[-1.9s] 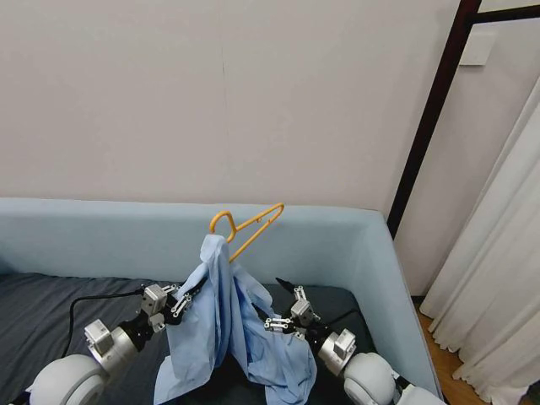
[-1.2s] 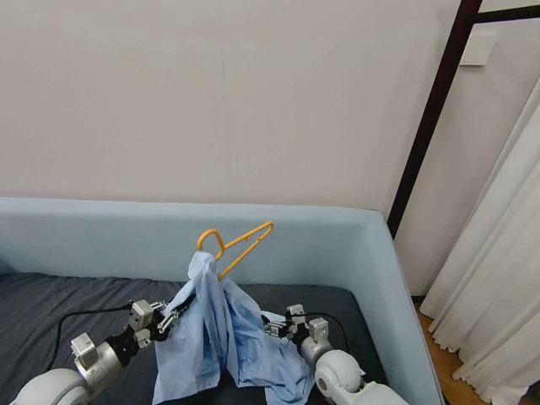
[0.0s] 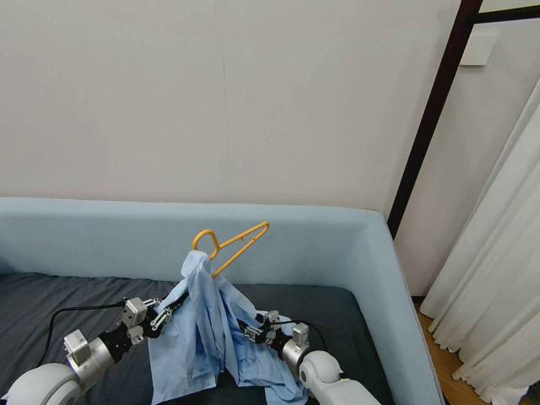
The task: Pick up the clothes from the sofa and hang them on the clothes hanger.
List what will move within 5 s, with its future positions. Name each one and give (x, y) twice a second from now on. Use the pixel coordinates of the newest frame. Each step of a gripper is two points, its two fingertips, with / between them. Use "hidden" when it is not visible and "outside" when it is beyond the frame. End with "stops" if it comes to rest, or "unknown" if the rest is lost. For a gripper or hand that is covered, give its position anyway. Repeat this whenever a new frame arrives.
light blue shirt: (223, 338) (228, 334) (234, 329) (246, 319) (250, 308) (249, 306) (249, 308) (248, 311) (247, 307) (247, 316) (247, 325)
orange clothes hanger: (218, 261) (219, 259) (224, 259) (245, 265) (244, 263) (245, 266) (244, 267) (243, 267) (242, 264) (245, 278) (245, 286)
robot's left gripper: (183, 292)/(185, 294) (184, 292)/(186, 294) (190, 287)/(191, 288) (209, 296)/(210, 298) (205, 297)/(207, 299) (206, 299)/(208, 301) (219, 324)/(221, 326) (214, 300)/(216, 302) (211, 292)/(212, 294) (213, 305)/(214, 307) (209, 311)/(210, 314)
robot's right gripper: (252, 314)/(239, 320) (254, 304)/(254, 305) (283, 274)/(283, 274) (314, 233)/(314, 233) (316, 209)/(316, 209) (292, 204)/(291, 204) (281, 206)/(281, 206) (250, 243)/(250, 243) (250, 262)/(247, 265) (253, 243)/(242, 262) (272, 239)/(257, 264)

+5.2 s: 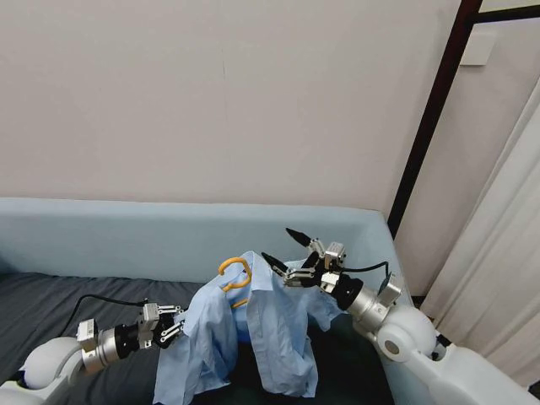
light blue shirt: (246, 329) (243, 333) (241, 334) (241, 332) (241, 330) (247, 296) (255, 256) (263, 236) (263, 244) (260, 260) (261, 257)
orange clothes hanger: (245, 289) (236, 296) (238, 296) (238, 292) (239, 288) (247, 240) (256, 181) (264, 154) (257, 166) (249, 186) (249, 184)
robot's left gripper: (207, 309)/(207, 311) (195, 306)/(195, 309) (196, 304)/(196, 307) (197, 309)/(197, 312) (194, 303)/(194, 309) (169, 221)/(180, 245) (146, 202)/(171, 226) (148, 198)/(176, 218) (159, 192)/(189, 202) (173, 200)/(193, 205) (180, 207)/(181, 208)
robot's right gripper: (287, 232)/(265, 253) (301, 261)/(292, 291) (300, 283)/(297, 308) (293, 311)/(293, 319) (289, 310)/(289, 313) (296, 258)/(295, 260) (311, 197)/(310, 200) (321, 161)/(321, 164) (315, 184)/(314, 186) (301, 202)/(300, 205) (302, 194)/(302, 197)

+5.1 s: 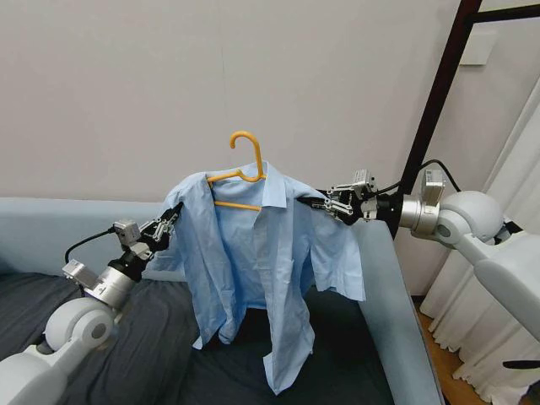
light blue shirt: (261, 256) (260, 267) (250, 275) (244, 266) (242, 253) (249, 244) (243, 261) (242, 264) (243, 263) stops
orange clothes hanger: (249, 183) (247, 208) (236, 206) (231, 199) (234, 182) (242, 172) (229, 197) (227, 201) (229, 197) stops
robot's left gripper: (179, 204)/(179, 204) (169, 178)/(169, 178) (185, 196)/(186, 196) (209, 220)/(209, 220) (191, 209)/(192, 210) (187, 224)/(200, 233) (202, 214)/(224, 241) (232, 225)/(244, 242) (237, 222)/(238, 223) (230, 208)/(230, 208) (223, 210)/(223, 210)
robot's right gripper: (302, 196)/(302, 199) (300, 218)/(299, 221) (289, 219)/(288, 221) (283, 219)/(282, 221) (283, 198)/(282, 200) (296, 185)/(294, 187) (276, 216)/(275, 218) (278, 215)/(276, 217) (280, 212)/(278, 213) stops

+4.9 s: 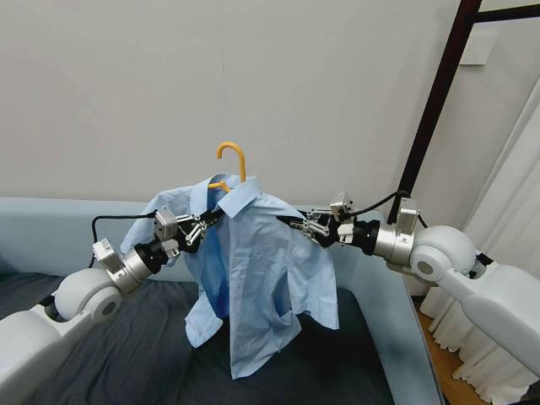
light blue shirt: (241, 261) (245, 252) (308, 251) (372, 234) (436, 217) (467, 202) (448, 190) (439, 166) (444, 150) (447, 148) (442, 158)
orange clothes hanger: (229, 197) (241, 180) (312, 166) (398, 142) (484, 118) (518, 102) (477, 99) (462, 84) (478, 63) (489, 53) (483, 64)
robot's left gripper: (223, 209)/(223, 209) (213, 202)/(220, 208) (206, 213)/(229, 227) (216, 222)/(244, 240) (215, 222)/(244, 241) (220, 220)/(249, 238) (221, 224)/(250, 241) (214, 224)/(242, 239) stops
robot's right gripper: (282, 214)/(281, 216) (292, 199)/(290, 200) (364, 184)/(362, 185) (432, 151)/(429, 152) outside outside (513, 135)/(508, 135) (462, 98)/(458, 99) (479, 75)/(475, 75) (495, 59)/(491, 59) (487, 76)/(484, 75)

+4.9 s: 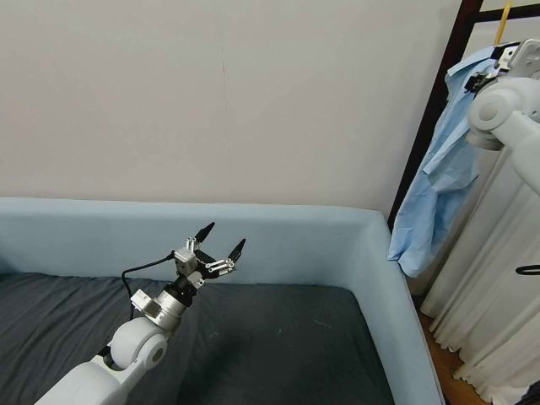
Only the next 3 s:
light blue shirt: (444, 159) (434, 154) (442, 154) stops
orange clothes hanger: (487, 65) (469, 62) (475, 66) (478, 69) stops
robot's left gripper: (214, 225)/(242, 240) (211, 228)/(240, 243) (194, 233)/(225, 242) (162, 268)/(195, 263) (164, 305)/(200, 299) (156, 310)/(194, 303) (161, 302)/(200, 297)
robot's right gripper: (489, 76)/(485, 75) (461, 72)/(447, 70) (454, 104)/(418, 106) (372, 235)/(343, 241) (405, 302)/(369, 300) (420, 294)/(380, 295) (419, 291)/(379, 294)

